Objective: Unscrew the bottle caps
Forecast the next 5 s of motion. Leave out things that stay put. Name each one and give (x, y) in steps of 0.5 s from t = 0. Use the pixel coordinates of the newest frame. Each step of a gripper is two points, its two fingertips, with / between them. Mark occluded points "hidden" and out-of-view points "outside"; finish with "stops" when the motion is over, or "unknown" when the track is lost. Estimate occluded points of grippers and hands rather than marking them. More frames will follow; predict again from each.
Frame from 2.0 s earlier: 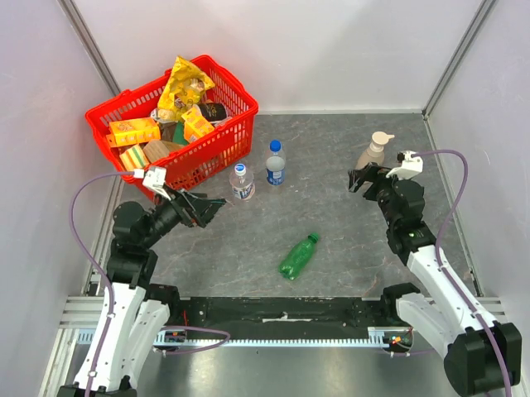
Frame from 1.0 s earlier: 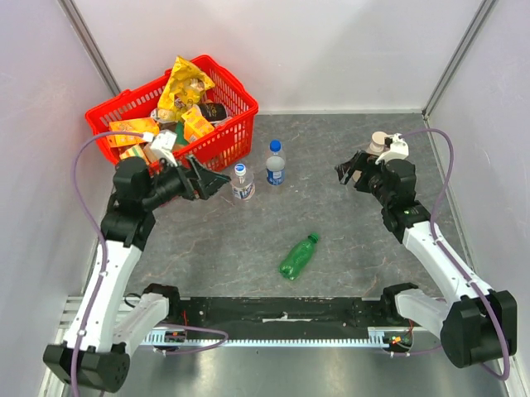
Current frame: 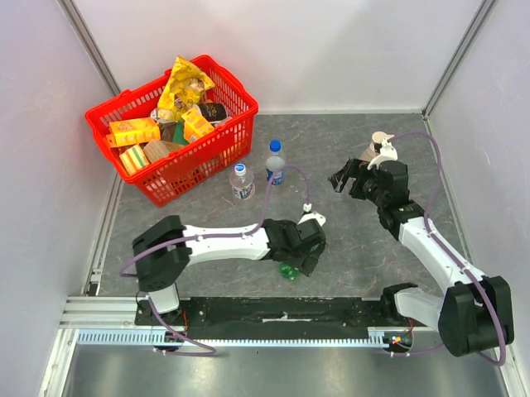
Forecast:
green plastic bottle: (298, 257) (299, 257) (278, 231) (275, 212) (271, 217) (269, 217) (268, 217) (268, 218) (269, 220) (274, 226) (279, 238)
green bottle cap: hidden hidden hidden (290, 192) (287, 196) (285, 196) (284, 197) (283, 198) (285, 198) (290, 202) (296, 211)
robot's left gripper: (285, 254)/(308, 267) (287, 259)/(302, 269) (266, 231)/(281, 240) (264, 222)/(278, 233) (263, 224)/(275, 236) (260, 224)/(273, 236) (259, 224)/(272, 236) (259, 226)/(271, 238) (261, 228)/(273, 240) (271, 233)/(278, 247) (284, 249)/(284, 264)
robot's right gripper: (330, 177)/(353, 182) (325, 184)/(347, 188) (321, 189)/(341, 191) (303, 188)/(314, 183) (288, 192)/(291, 189) (287, 190)/(288, 190) (284, 192)/(285, 193) (282, 195)/(282, 195) (283, 196)/(283, 196) (290, 200)/(288, 197) (297, 212)/(294, 206)

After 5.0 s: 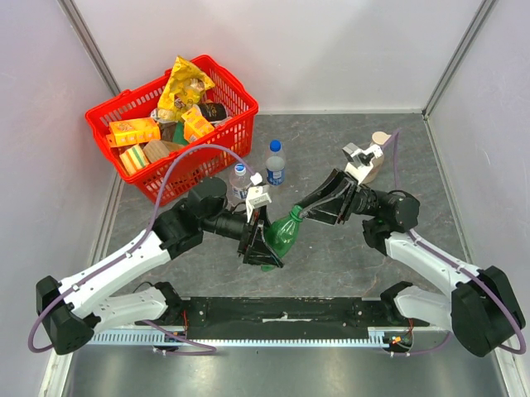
green plastic bottle: (280, 239) (277, 232) (264, 223) (258, 217) (255, 216) (255, 218) (255, 219) (254, 219) (257, 222) (261, 231) (266, 244)
green bottle cap: (296, 212) (294, 206) (279, 200) (272, 197) (268, 197) (268, 199) (268, 200) (268, 200) (270, 203) (275, 209) (284, 220)
robot's left gripper: (284, 249)/(284, 264) (279, 238)/(281, 255) (256, 229)/(266, 244) (243, 222)/(256, 236) (241, 223)/(254, 236) (240, 226)/(253, 239) (240, 224)/(253, 238) (240, 225)/(253, 238) (245, 229)/(257, 243) (261, 237)/(267, 255) (272, 254)/(269, 272)
robot's right gripper: (297, 212)/(293, 207) (299, 215)/(291, 191) (290, 189)/(295, 172) (280, 184)/(291, 180) (268, 195)/(276, 194) (263, 198)/(269, 198) (264, 195)/(266, 196) (263, 196)/(266, 196) (265, 200)/(266, 198) (275, 207)/(273, 201) (284, 224)/(280, 214)

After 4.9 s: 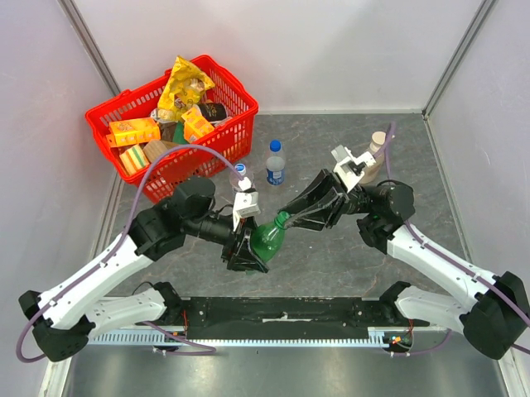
green plastic bottle: (266, 242) (268, 252) (269, 240) (261, 228) (252, 215) (251, 214) (250, 213) (251, 217) (255, 227) (259, 240) (260, 245)
green bottle cap: (283, 218) (289, 228) (289, 219) (276, 208) (265, 196) (264, 196) (263, 195) (263, 198) (269, 206) (277, 219) (279, 223)
robot's left gripper: (270, 250)/(269, 269) (275, 262)/(268, 280) (274, 248)/(272, 267) (259, 234)/(265, 251) (239, 219)/(252, 234) (236, 218)/(249, 232) (236, 218)/(249, 232) (238, 221)/(251, 235) (251, 232)/(259, 249) (263, 248)/(263, 268) (264, 253)/(262, 273)
robot's right gripper: (282, 221)/(278, 212) (289, 233)/(284, 223) (283, 233)/(272, 200) (273, 203)/(279, 180) (266, 189)/(280, 182) (259, 190)/(266, 189) (257, 192)/(261, 192) (257, 195)/(260, 193) (265, 208)/(265, 201) (277, 224)/(273, 214) (278, 226)/(272, 217)

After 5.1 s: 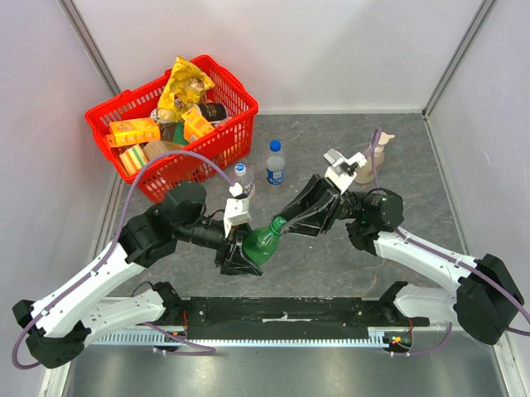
green plastic bottle: (260, 245) (262, 237) (255, 219) (250, 213) (251, 215) (253, 217) (256, 220) (259, 222) (265, 240) (269, 250) (271, 247)
green bottle cap: (279, 223) (280, 217) (268, 199) (263, 194) (265, 196) (267, 198) (270, 199) (272, 200) (285, 219) (295, 231) (296, 229)
robot's left gripper: (264, 252)/(262, 272) (262, 244)/(264, 263) (245, 223)/(256, 239) (237, 219)/(250, 233) (238, 221)/(251, 235) (238, 221)/(251, 235) (242, 220)/(254, 234) (255, 229)/(263, 246) (270, 249)/(268, 269) (273, 257)/(266, 277) (276, 256)/(269, 275)
robot's right gripper: (278, 226)/(273, 217) (283, 221)/(277, 190) (274, 192)/(288, 178) (268, 193)/(284, 185) (260, 194)/(268, 192) (260, 193)/(263, 192) (261, 191)/(264, 189) (269, 201)/(270, 195) (285, 224)/(282, 214) (294, 236)/(289, 225) (295, 235)/(290, 222)

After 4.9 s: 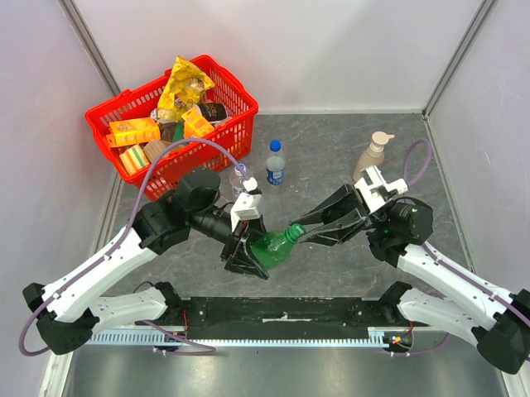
green plastic bottle: (271, 248) (272, 241) (267, 236) (260, 222) (254, 212) (253, 211) (254, 211) (256, 216) (262, 229) (269, 241) (269, 244)
green bottle cap: (296, 231) (296, 223) (288, 219) (276, 204) (268, 194) (266, 194) (268, 194) (271, 195) (279, 199) (287, 202) (293, 190)
robot's left gripper: (276, 256)/(269, 276) (275, 247)/(271, 267) (265, 240)/(267, 260) (253, 222)/(262, 240) (240, 214)/(253, 229) (240, 214)/(253, 229) (241, 215)/(253, 229) (241, 215)/(254, 229) (252, 224)/(261, 241) (268, 248)/(268, 267) (269, 252)/(267, 271)
robot's right gripper: (294, 235)/(290, 224) (293, 243)/(283, 206) (288, 212)/(290, 180) (277, 187)/(293, 173) (267, 189)/(284, 182) (262, 190)/(274, 188) (260, 189)/(266, 189) (262, 190)/(266, 190) (268, 198)/(270, 194) (279, 206)/(278, 198) (283, 190)/(288, 185)

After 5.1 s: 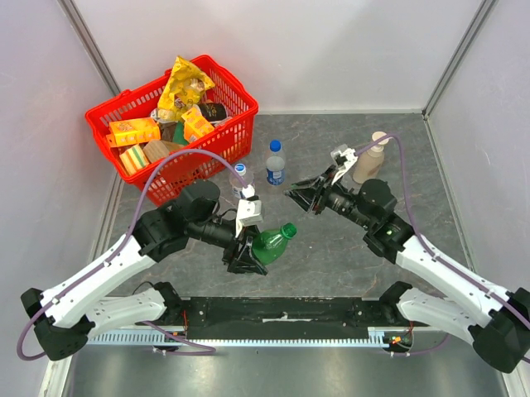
green plastic bottle: (269, 245) (262, 237) (262, 237) (261, 237) (261, 236) (258, 233) (255, 233) (254, 235) (253, 236) (254, 237) (257, 240)
green bottle cap: (294, 188) hidden hidden hidden (303, 222) (303, 222) (303, 222) hidden hidden hidden hidden
robot's left gripper: (269, 252)/(267, 271) (261, 242)/(264, 262) (260, 242)/(263, 262) (260, 241)/(263, 261) (259, 240)/(263, 259) (255, 236)/(260, 256) (254, 235)/(259, 255) (255, 236)/(259, 256) (255, 237)/(259, 257) (255, 239)/(259, 259) (255, 234)/(262, 261)
robot's right gripper: (285, 190)/(290, 185) (300, 199)/(308, 198) (307, 208)/(315, 207) (305, 206)/(324, 205) (302, 199)/(328, 198) (298, 194)/(321, 186) (286, 223)/(291, 196) (280, 226)/(272, 200) (266, 236)/(259, 214) (261, 225)/(259, 217) (257, 229)/(256, 221)

